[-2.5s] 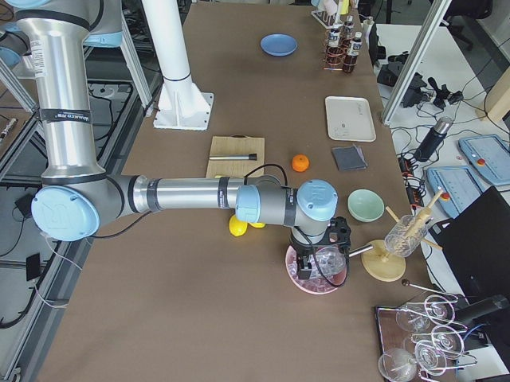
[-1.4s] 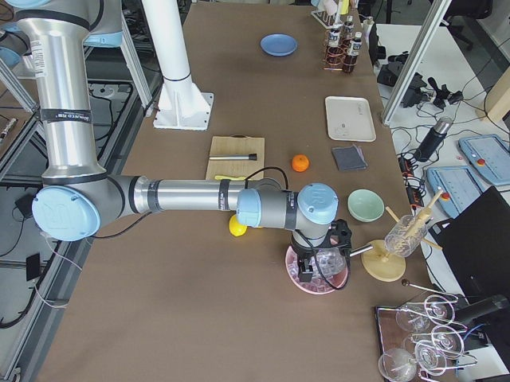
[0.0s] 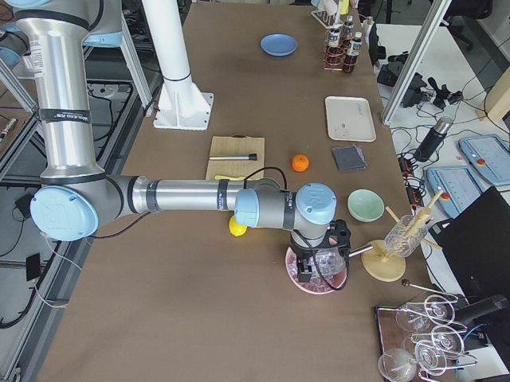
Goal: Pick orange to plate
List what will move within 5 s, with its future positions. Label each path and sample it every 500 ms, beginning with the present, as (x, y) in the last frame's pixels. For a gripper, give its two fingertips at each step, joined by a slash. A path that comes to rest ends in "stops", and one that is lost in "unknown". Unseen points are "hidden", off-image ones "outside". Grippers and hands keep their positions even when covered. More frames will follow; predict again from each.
robot's left gripper: outside outside outside outside outside outside outside/(291, 2) (293, 11)/(290, 15) (288, 26)/(285, 30) (283, 32)/(280, 36) (281, 35)/(277, 39)
robot's right gripper: (298, 246)/(301, 276) (299, 245)/(302, 275) (300, 245)/(303, 275) (300, 245)/(303, 275) (300, 245)/(303, 275) (300, 246)/(303, 275) (302, 243)/(305, 272) (311, 226)/(315, 253) (317, 200)/(319, 224) (319, 189)/(322, 212) (319, 186)/(322, 210)

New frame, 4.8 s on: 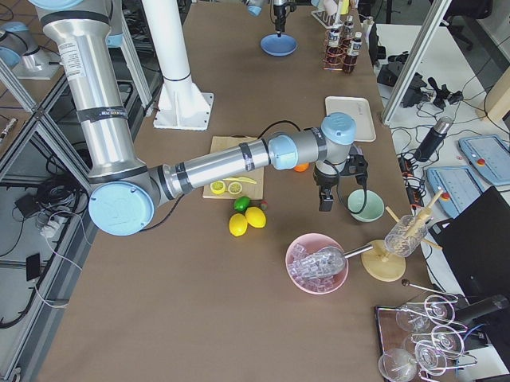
blue plate: (279, 45) (279, 45) (278, 44) (277, 42) (278, 45) (282, 56) (286, 67) (286, 79) (274, 97) (265, 111) (265, 113)
robot's left gripper: (282, 33)/(278, 38) (279, 36)/(276, 40) (276, 38)/(275, 40) (275, 39)/(274, 39) (281, 32)/(281, 32) (289, 37)/(289, 37) (290, 52)/(290, 52) (281, 74)/(281, 74) (265, 96)/(265, 96) (263, 101)/(263, 101) (261, 100)/(262, 104)
robot's right gripper: (319, 186)/(322, 210) (319, 186)/(322, 209) (319, 186)/(322, 209) (319, 184)/(322, 207) (320, 181)/(324, 204) (323, 174)/(327, 196) (321, 157)/(323, 177) (307, 152)/(307, 169) (300, 152)/(299, 169) (301, 147)/(301, 163) (305, 151)/(305, 166)

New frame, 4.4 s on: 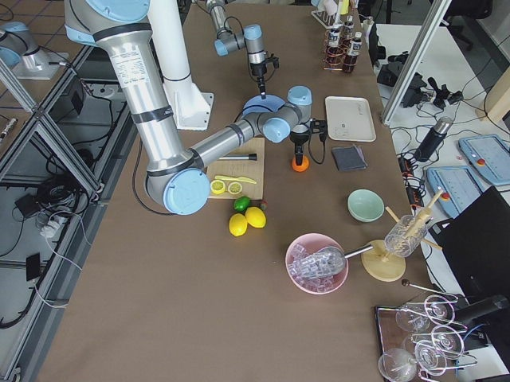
orange: (300, 163) (300, 163) (300, 163) (300, 162) (292, 142) (284, 121) (276, 108) (270, 110) (265, 112) stops
robot's left gripper: (263, 100)/(263, 100) (262, 100)/(262, 103) (260, 98)/(260, 104) (260, 97)/(261, 104) (270, 88)/(270, 94) (292, 62)/(290, 68) (301, 41)/(297, 49) (299, 37)/(296, 45) (299, 37)/(296, 45) (298, 38)/(295, 46) (297, 28)/(293, 36)
robot's right gripper: (300, 147)/(300, 163) (304, 149)/(304, 164) (303, 157)/(303, 172) (303, 157)/(303, 169) (305, 137)/(304, 149) (295, 115)/(293, 126) (275, 102)/(273, 113) (266, 104)/(265, 114) (266, 109)/(265, 118) (271, 100)/(269, 112) (285, 93)/(283, 106)

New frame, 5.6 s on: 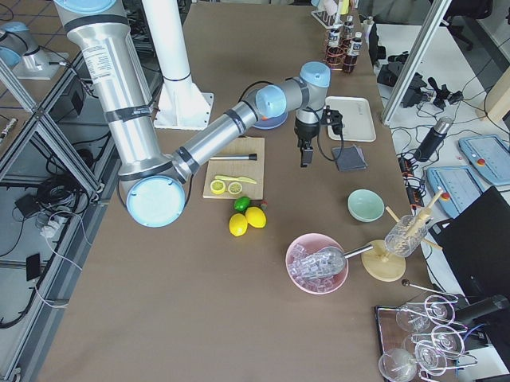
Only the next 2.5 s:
robot's right gripper: (300, 148)/(303, 166) (297, 209)/(299, 234) (292, 248)/(291, 279) (284, 259)/(281, 291) (287, 257)/(284, 289) (288, 256)/(285, 288)

